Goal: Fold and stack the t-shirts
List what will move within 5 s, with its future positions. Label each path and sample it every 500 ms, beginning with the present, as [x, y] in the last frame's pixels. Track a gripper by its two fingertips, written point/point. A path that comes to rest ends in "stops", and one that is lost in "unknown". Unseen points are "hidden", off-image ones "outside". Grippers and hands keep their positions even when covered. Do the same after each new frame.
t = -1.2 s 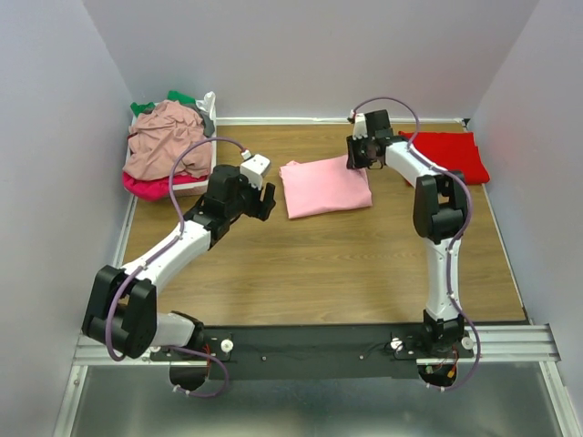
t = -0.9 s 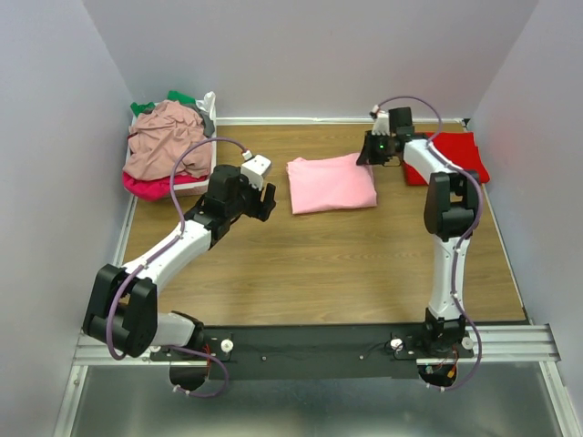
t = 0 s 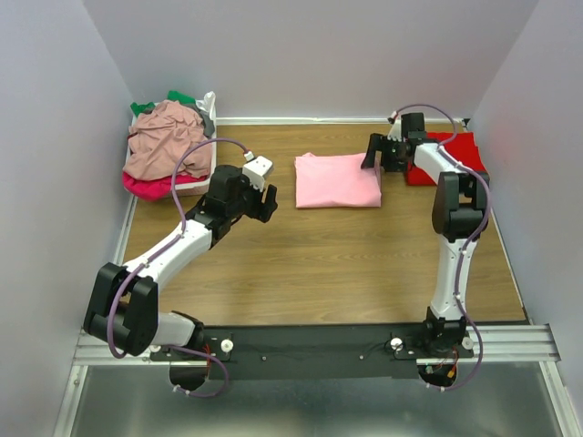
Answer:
folded pink t-shirt: [338, 181] [340, 181] [353, 177] [371, 165] [385, 154] [402, 146] [410, 141] [418, 135] [425, 133] [431, 133] [432, 137]
robot's right gripper: [362, 168]/[383, 172] [365, 175]/[365, 175] [376, 156]/[376, 156] [388, 145]/[388, 145] [400, 131]/[400, 131] [413, 123]/[413, 123] [422, 115]/[422, 115] [430, 107]/[430, 107] [435, 108]/[435, 108] [444, 106]/[444, 106] [446, 108]/[446, 108]

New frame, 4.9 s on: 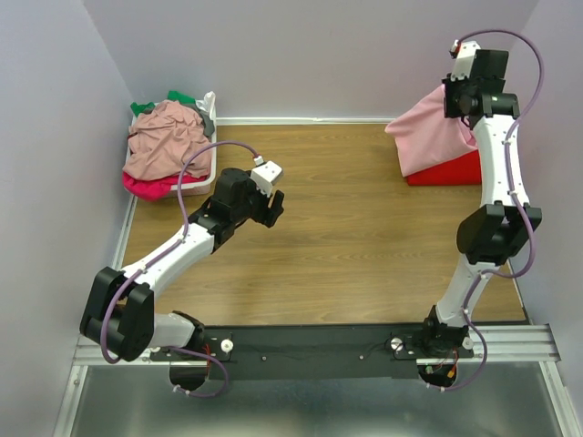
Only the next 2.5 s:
folded pink t-shirt: [433, 135] [430, 144] [431, 145] [432, 149] [435, 153] [435, 153]
robot's left gripper: [266, 197]/[283, 209] [266, 197]/[283, 209] [266, 197]/[283, 210] [266, 199]/[282, 211] [267, 200]/[283, 212] [242, 183]/[268, 195]
robot's right gripper: [446, 107]/[446, 107] [444, 114]/[444, 114] [458, 112]/[458, 112] [465, 117]/[465, 117] [457, 121]/[487, 112] [410, 147]/[438, 141]

